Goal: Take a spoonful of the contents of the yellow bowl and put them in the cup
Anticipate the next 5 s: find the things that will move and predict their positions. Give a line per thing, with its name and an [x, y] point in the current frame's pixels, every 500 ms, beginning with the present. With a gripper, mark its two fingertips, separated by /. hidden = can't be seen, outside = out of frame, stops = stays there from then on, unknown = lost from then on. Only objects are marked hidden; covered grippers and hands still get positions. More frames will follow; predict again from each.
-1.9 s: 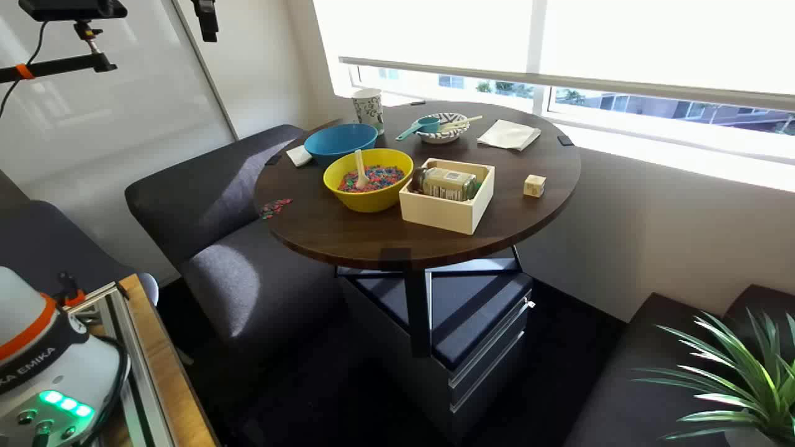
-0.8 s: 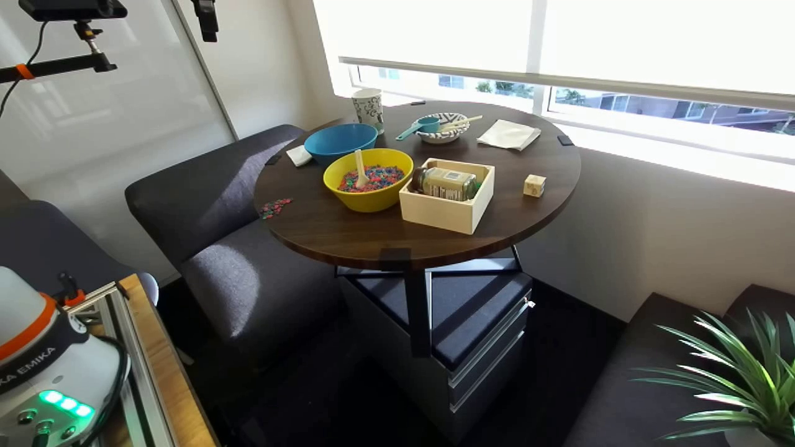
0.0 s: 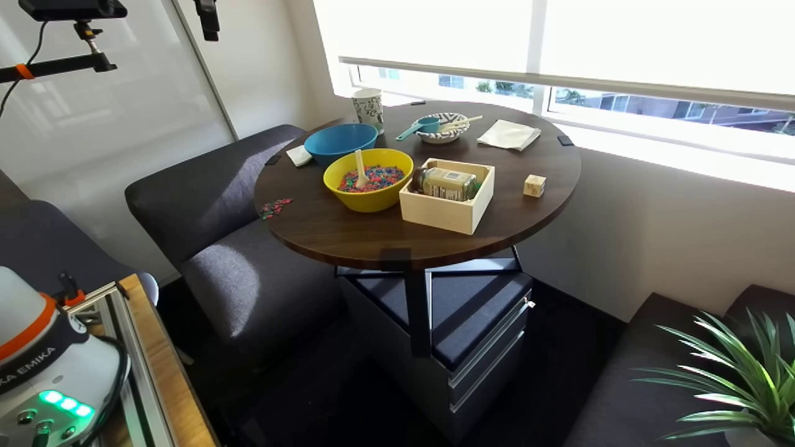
gripper: [213, 29]/[212, 38] [239, 11]/[232, 9] [257, 27]/[245, 9] [260, 36]/[249, 14] [268, 64]/[258, 35] [273, 83]/[263, 50] [278, 112]/[270, 71] [277, 112]/[269, 71] [283, 122]/[278, 77] stops

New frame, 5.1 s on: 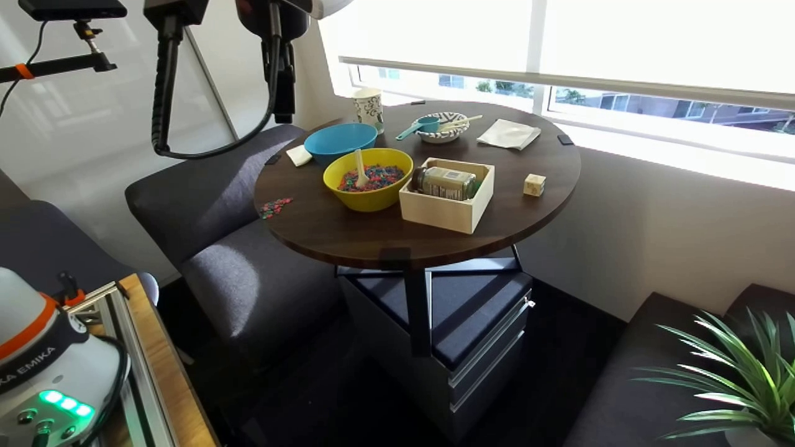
gripper: [284, 121]/[279, 76] [284, 121]/[279, 76] [285, 119]/[280, 73] [322, 152]/[315, 106] [325, 151]/[318, 105] [346, 159]/[334, 114] [346, 165]/[333, 125] [365, 173]/[355, 141] [363, 170]/[358, 153] [353, 170]/[351, 165] [347, 153]/[346, 152]

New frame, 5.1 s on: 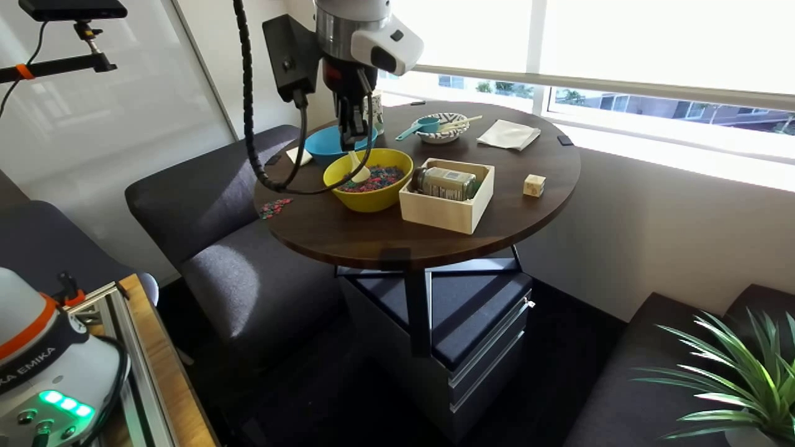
white plastic spoon: [356, 165] [351, 155] [358, 165] [368, 176] [371, 176] [369, 177] hidden hidden hidden hidden hidden
gripper: [347, 149]/[346, 147] [342, 131]/[341, 129] [344, 155]/[343, 153] [360, 166]/[359, 164] [359, 172]/[358, 170] [358, 177]/[357, 175] [358, 175]/[357, 173] [357, 179]/[356, 177] [358, 182]/[357, 180] [360, 175]/[359, 173] [353, 159]/[353, 157]

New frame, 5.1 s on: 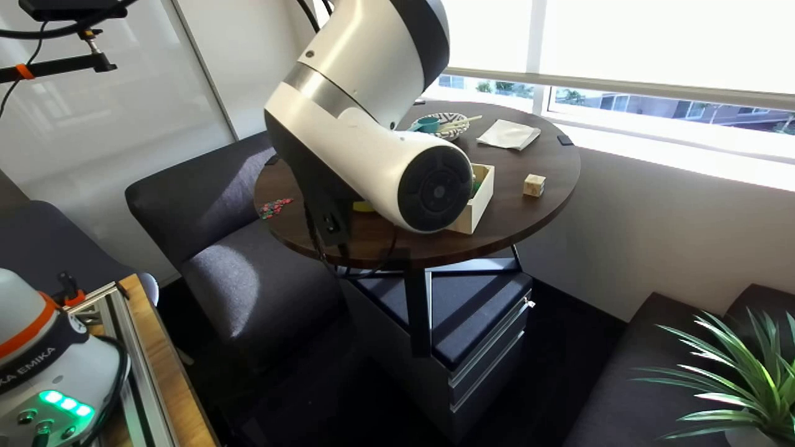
gripper: [353, 157]/[352, 155] [354, 144]/[353, 141] [352, 115]/[351, 113] [342, 91]/[341, 88] [342, 89]/[341, 87] [355, 88]/[355, 86] [353, 79]/[353, 76] [352, 79]/[352, 77] [359, 80]/[358, 78] [363, 86]/[363, 84] [368, 88]/[367, 86]

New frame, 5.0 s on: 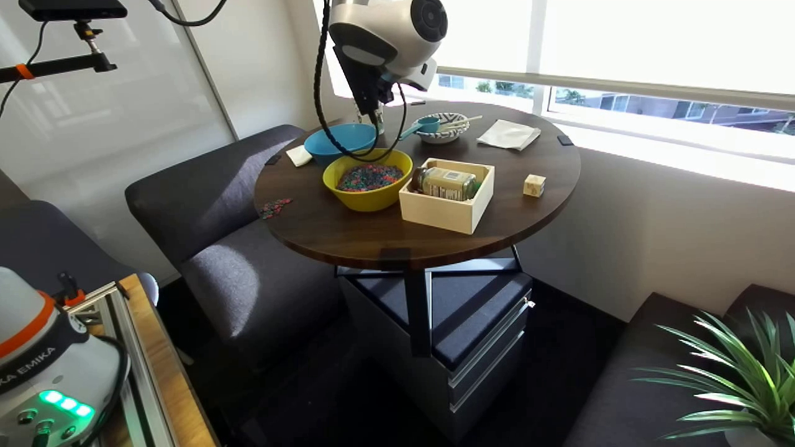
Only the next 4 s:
white plastic spoon: [368, 115] [367, 106] [371, 89] [374, 85] [376, 81] hidden hidden hidden [386, 151]
gripper: [368, 88]/[367, 86] [366, 87]/[365, 85] [371, 73]/[370, 72] [375, 75]/[374, 74] [365, 63]/[364, 61] [366, 105]/[365, 103] [346, 130]/[345, 128] [348, 140]/[348, 138] [373, 147]/[362, 131]

